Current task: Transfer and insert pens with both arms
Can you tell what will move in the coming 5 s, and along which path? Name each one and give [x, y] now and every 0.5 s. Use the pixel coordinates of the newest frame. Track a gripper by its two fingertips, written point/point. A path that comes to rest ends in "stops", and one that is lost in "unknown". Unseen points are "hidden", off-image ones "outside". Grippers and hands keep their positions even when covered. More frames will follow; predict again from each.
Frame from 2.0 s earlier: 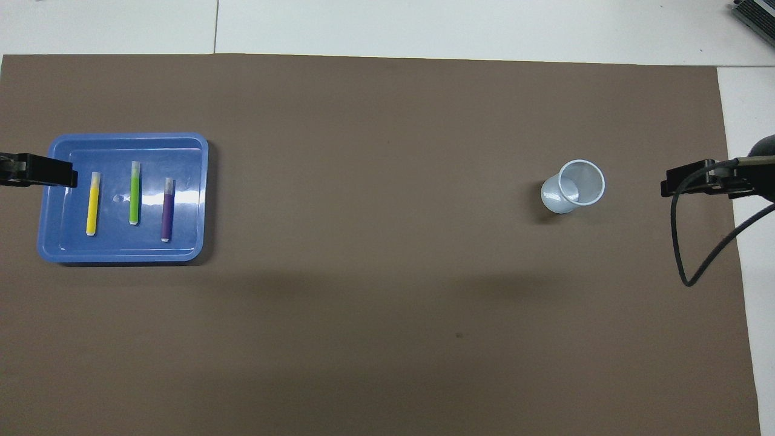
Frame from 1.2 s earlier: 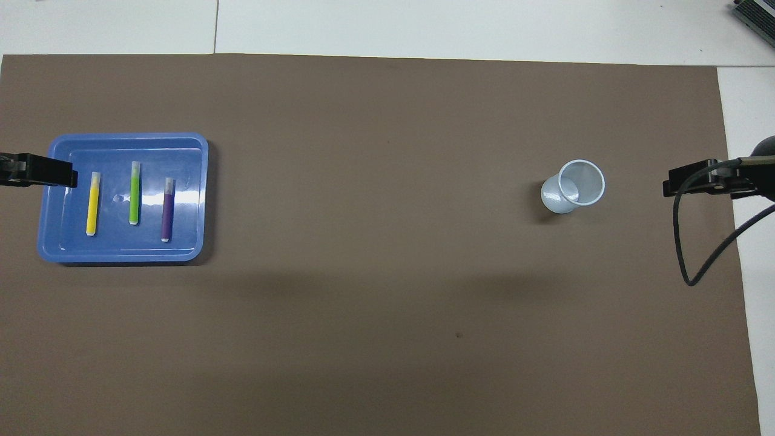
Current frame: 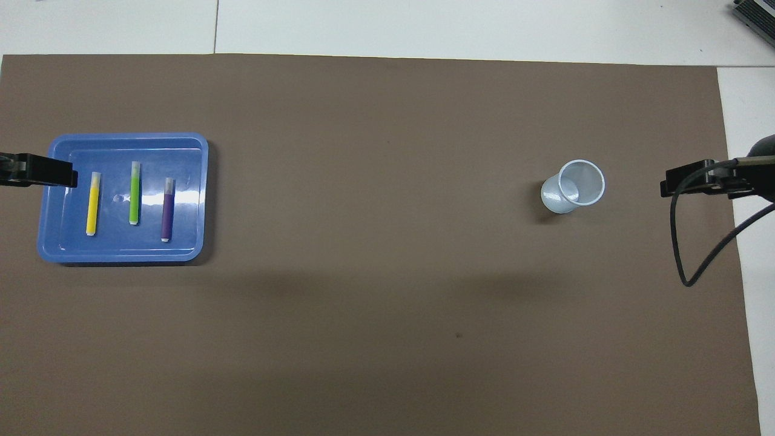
robot's left gripper: [69, 178]/outside [69, 178]/outside [69, 178]/outside [69, 178]/outside [69, 178]/outside [69, 178]/outside [67, 172]/outside [72, 191]/outside [71, 193]/outside [56, 192]/outside [20, 191]/outside

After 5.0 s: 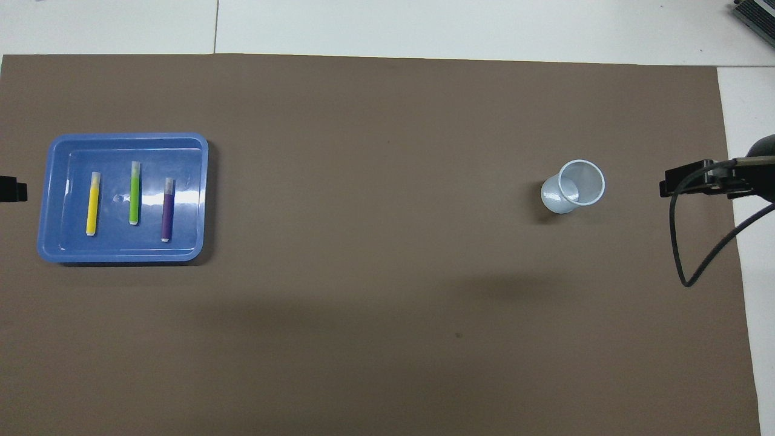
yellow pen: [93, 203] [93, 203] [93, 203] [93, 203] [93, 203] [93, 203] [93, 204] [91, 204] [61, 188] [56, 174] [58, 187]
robot's left gripper: [17, 190]/outside [35, 205]/outside [70, 199]/[17, 206] [85, 185]/[37, 192] [91, 189]/[53, 193] [103, 194]/[71, 196] [107, 203]/[85, 205] [97, 208]/[89, 209] [64, 191]/[56, 192] [57, 174]/[48, 176] [66, 194]/[58, 198]
robot's right gripper: [729, 191]/[665, 189] [729, 191]/[665, 189] [729, 191]/[665, 189] [729, 191]/[665, 189] [733, 191]/[669, 189] [726, 200]/[662, 199] [661, 200]/[603, 195] [534, 205]/[483, 180] [451, 213]/[413, 173] [382, 216]/[356, 169] [344, 212]/[331, 174]

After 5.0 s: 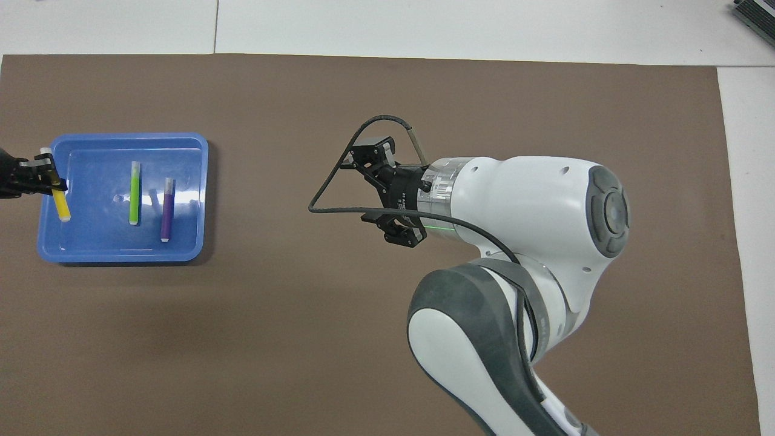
yellow pen: [56, 184] [105, 197] [207, 183] [263, 168] [291, 176] [307, 190] [318, 200] [322, 202] [330, 203] [381, 208] [503, 202]
robot's left gripper: [65, 193]/[56, 196] [116, 196]/[110, 202] [217, 180]/[215, 189] [269, 161]/[270, 171] [294, 167]/[295, 177] [310, 184]/[311, 193] [323, 193]/[323, 203] [325, 195]/[325, 204] [323, 187]/[324, 211] [309, 175]/[306, 226] [280, 194]/[261, 238]
robot's right gripper: [349, 210]/[336, 172] [318, 223]/[309, 184] [312, 215]/[311, 173] [308, 232]/[296, 197] [318, 227]/[301, 197] [336, 214]/[318, 186] [345, 215]/[327, 190] [338, 206]/[332, 198] [343, 205]/[338, 197] [399, 206]/[392, 200] [511, 195]/[502, 192]

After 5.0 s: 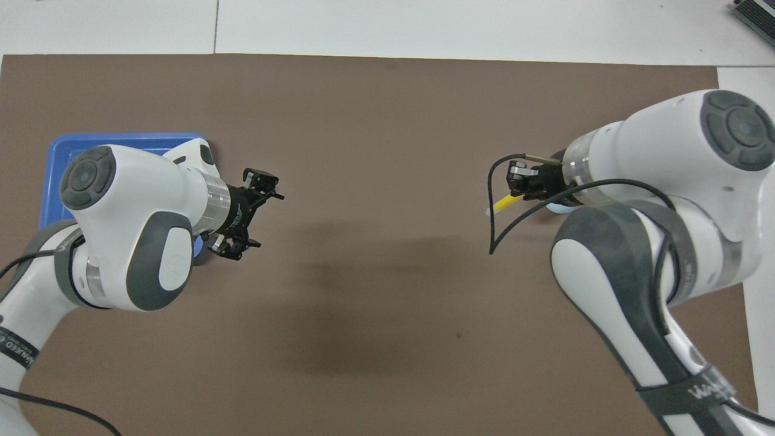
yellow pen: [507, 202] [602, 181] [599, 175] [586, 181] [573, 186] [572, 188] [572, 188] hidden hidden hidden [572, 188]
purple pen: hidden [167, 210] [167, 210] [167, 210] [167, 210] [167, 210] [168, 210] [172, 211] [170, 210] [197, 206] [264, 197]
robot's left gripper: [279, 195]/[259, 239] [216, 200]/[178, 227] [149, 193]/[102, 204] [167, 189]/[125, 194] [193, 189]/[158, 193] [195, 200]/[162, 203] [182, 205]/[167, 206] [176, 207]/[169, 207] [158, 195]/[150, 195] [197, 198]/[191, 202] [273, 185]/[270, 192]
robot's right gripper: [516, 194]/[507, 191] [624, 169]/[615, 169] [620, 161]/[611, 162] [609, 169]/[598, 169] [628, 168]/[581, 170] [608, 171]/[558, 171] [534, 192]/[487, 177] [482, 204]/[441, 175] [430, 207]/[402, 164] [386, 222]/[366, 175] [357, 230]/[343, 185]

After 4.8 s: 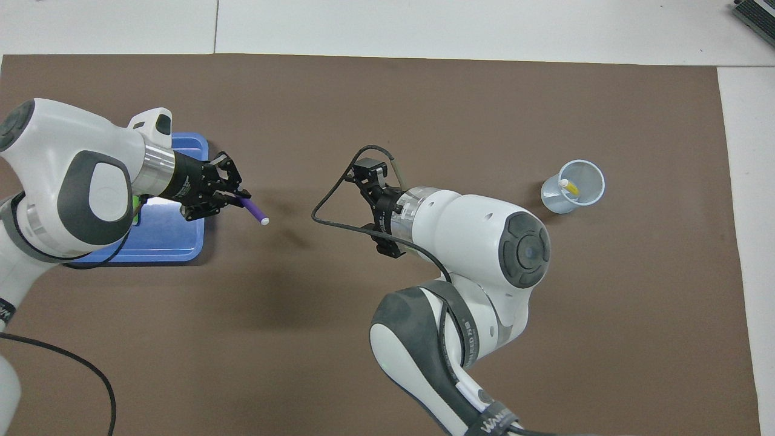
purple pen: [247, 203] [291, 186] [318, 178] [331, 185] [340, 191] [341, 192] [340, 191] [339, 192] [346, 202] [395, 206] [472, 201]
robot's left gripper: [247, 193]/[242, 200] [303, 171]/[301, 180] [319, 172]/[318, 180] [338, 181]/[337, 189] [338, 184]/[336, 192] [339, 185]/[337, 193] [337, 183]/[336, 191] [339, 179]/[336, 197] [323, 169]/[312, 216] [282, 186]/[257, 226] [209, 193]/[165, 210]
robot's right gripper: [365, 225]/[350, 179] [355, 232]/[341, 188] [356, 229]/[344, 190] [362, 216]/[352, 178] [369, 211]/[360, 176] [365, 208]/[357, 178] [360, 197]/[357, 187] [360, 196]/[357, 187] [360, 203]/[356, 195] [418, 203]/[411, 196] [488, 190]/[479, 186]

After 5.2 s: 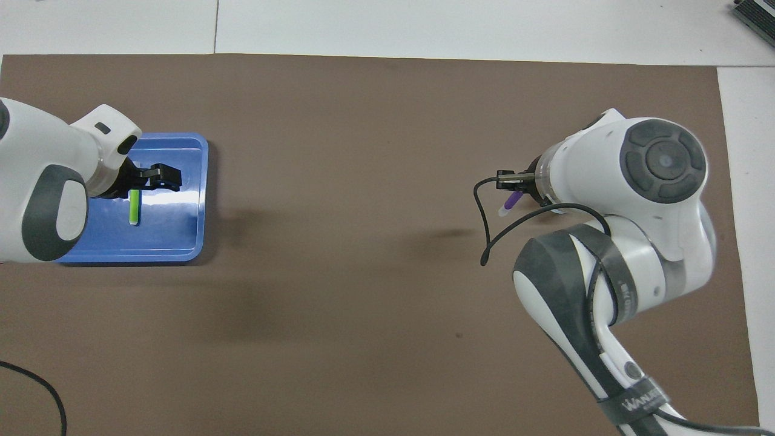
purple pen: [515, 197] [586, 184] hidden hidden hidden [582, 177] hidden hidden hidden hidden [586, 178]
green pen: [134, 193] [134, 193] [134, 193] [134, 193] [134, 193] [139, 195] [122, 188] [141, 185] [176, 185] [242, 174] [310, 161]
robot's left gripper: [175, 185]/[127, 192] [152, 171]/[104, 175] [142, 175]/[100, 181] [153, 184]/[118, 188] [148, 186]/[131, 188] [144, 188]/[136, 189] [124, 179]/[116, 180] [140, 181]/[132, 184] [218, 174]/[213, 181] [286, 151]/[284, 159] [318, 148]/[318, 157]
robot's right gripper: [526, 184]/[515, 184] [605, 168]/[593, 171] [611, 146]/[600, 150] [593, 153]/[582, 157] [596, 159]/[584, 162] [618, 154]/[576, 168] [574, 168]/[526, 173] [502, 199]/[461, 182] [430, 195]/[404, 155] [392, 193]/[380, 146] [378, 197]/[367, 152]

